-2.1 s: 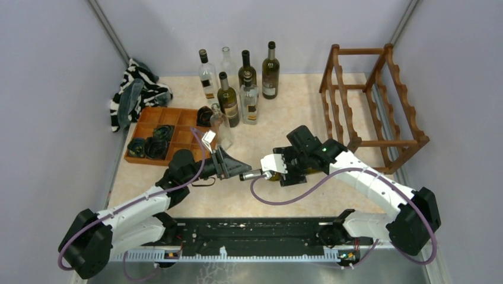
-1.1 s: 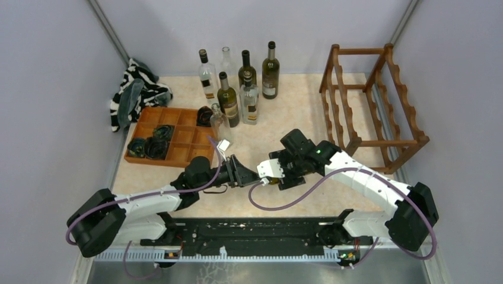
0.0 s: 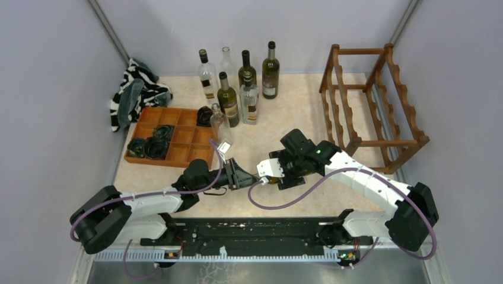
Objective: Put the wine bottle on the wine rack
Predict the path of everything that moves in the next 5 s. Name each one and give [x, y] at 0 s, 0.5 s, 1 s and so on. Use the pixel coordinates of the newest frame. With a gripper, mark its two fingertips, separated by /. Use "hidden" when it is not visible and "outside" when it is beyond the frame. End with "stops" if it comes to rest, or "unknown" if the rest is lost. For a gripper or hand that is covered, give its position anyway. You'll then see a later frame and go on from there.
dark green wine bottle: [285, 175] [286, 177] [287, 176] [290, 173] [295, 170] [300, 169] [305, 168] [309, 167] [314, 164] [326, 161] [333, 156]
wooden wine rack: [370, 107] [370, 107] [370, 107] [370, 107] [367, 107] [362, 107] [356, 108] [351, 108] [348, 107] stops
robot's left gripper: [259, 182]/[261, 181] [260, 185]/[262, 183] [259, 187]/[260, 186] [262, 185]/[263, 184] [266, 181]/[267, 180] [270, 181]/[272, 179] [276, 180]/[277, 179] [280, 179]/[282, 178] [287, 175]/[289, 174] [299, 171]/[301, 170] [307, 168]/[309, 166]
robot's right gripper: [288, 180]/[283, 161] [289, 184]/[284, 162] [286, 181]/[279, 156] [310, 121]/[326, 101] [337, 104]/[359, 97] [344, 109]/[348, 108] [338, 113]/[341, 112] [327, 114]/[330, 113] stops

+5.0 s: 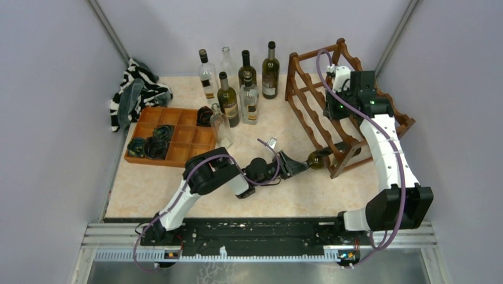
dark green wine bottle: [332, 156] [335, 154] [339, 152] [341, 149] [342, 146] [344, 144] [346, 142] stops
wooden wine rack: [347, 107] [345, 107] [344, 106] [341, 105] [339, 104] stops
robot's left gripper: [307, 168]/[309, 167] [308, 162]/[309, 161] [313, 160]/[314, 158] [315, 157]/[316, 155] [317, 155]/[318, 153] [319, 152]/[320, 150] [321, 153]/[323, 151] [322, 151]/[326, 150] [325, 152]/[329, 154] [319, 153]/[326, 157] [314, 149]/[326, 155]

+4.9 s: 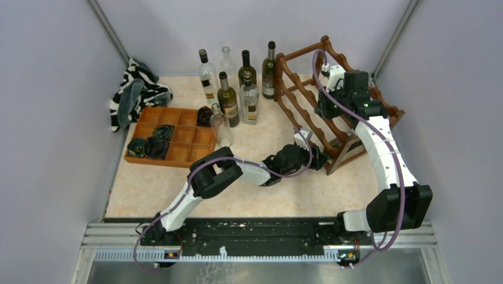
clear unlabelled glass bottle: [222, 128] [222, 128] [222, 128] [222, 128] [222, 128] [222, 128] [222, 128] [222, 128] [222, 128] [222, 128] [232, 135]
robot's left gripper: [315, 149]/[327, 155] [301, 159]/[306, 162] [306, 166]/[307, 167] [309, 165]/[312, 167] [294, 172]/[300, 177] [275, 160]/[285, 169] [246, 135]/[262, 145] [218, 107]/[239, 116] [200, 103]/[222, 109] [208, 107]/[225, 112] [218, 112]/[225, 114]
robot's right gripper: [315, 111]/[319, 110] [315, 111]/[319, 110] [315, 111]/[319, 110] [315, 111]/[319, 110] [316, 115]/[319, 114] [317, 114]/[321, 113] [316, 115]/[325, 112] [313, 99]/[333, 90] [294, 124]/[307, 103] [291, 131]/[302, 110] [291, 131]/[301, 111]

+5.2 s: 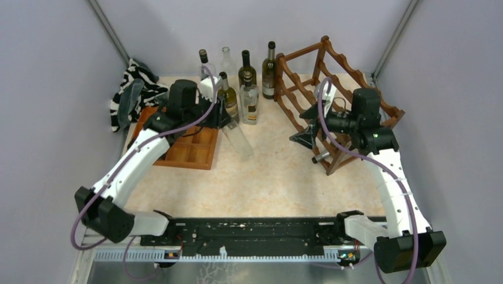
clear unlabelled glass bottle: [237, 138] [254, 154] [267, 164] [268, 161] [272, 164] [279, 168] [281, 171] stops
robot's left gripper: [227, 116]/[232, 119] [241, 146]/[244, 148] [241, 145]/[243, 147] [241, 142]/[242, 145] [239, 137]/[245, 146] [242, 163]/[245, 171] [255, 176]/[256, 181] [258, 175]/[260, 178] [260, 180]/[262, 182] stops
robot's right gripper: [290, 136]/[299, 116] [273, 157]/[276, 134] [264, 168]/[267, 147] [263, 171]/[264, 158] [272, 176]/[271, 161] [287, 177]/[282, 163] [287, 174]/[281, 160] stops

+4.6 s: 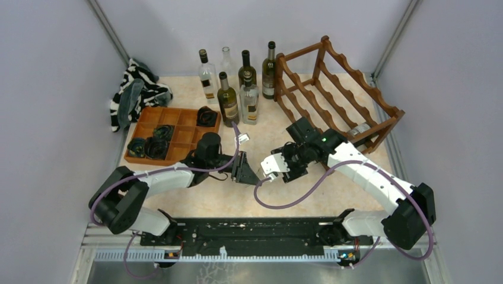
clear unlabelled glass bottle: [281, 173] [281, 174] [282, 173] [282, 167] [285, 161] [289, 154] [294, 147] [300, 142] [305, 138] [312, 133] [318, 130]
robot's left gripper: [261, 182]/[262, 184] [260, 185]/[260, 186] [259, 188]/[260, 188] [259, 186]/[260, 186] [265, 176]/[266, 176] [270, 168]/[272, 168] [274, 163]/[277, 163] [277, 158]/[280, 158] [286, 151]/[288, 152] [293, 147]/[295, 147] [298, 143]/[300, 143]
robot's right gripper: [288, 173]/[282, 159] [289, 178]/[279, 154] [288, 182]/[277, 158] [284, 173]/[277, 147] [285, 156]/[282, 126] [286, 145]/[289, 116] [291, 135]/[298, 108] [296, 126]/[308, 100] stops

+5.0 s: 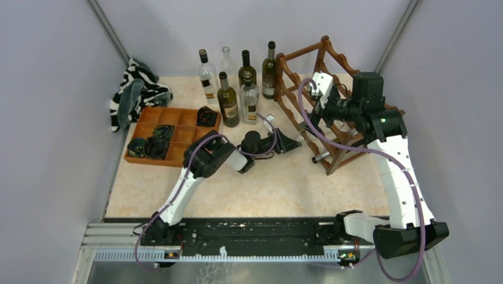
clear unlabelled glass bottle: [318, 130] [321, 129] [323, 127] [325, 126] [327, 125] [328, 125] [331, 124] stops
robot's left gripper: [298, 143]/[300, 143] [302, 140]/[304, 140] [304, 136]/[306, 136] [306, 134]/[309, 134] [307, 133]/[310, 133] [310, 135]/[313, 135] [312, 135]/[316, 136] [311, 133]/[316, 135] [311, 134]/[316, 137] [311, 135]/[315, 138] [308, 131]/[317, 137]

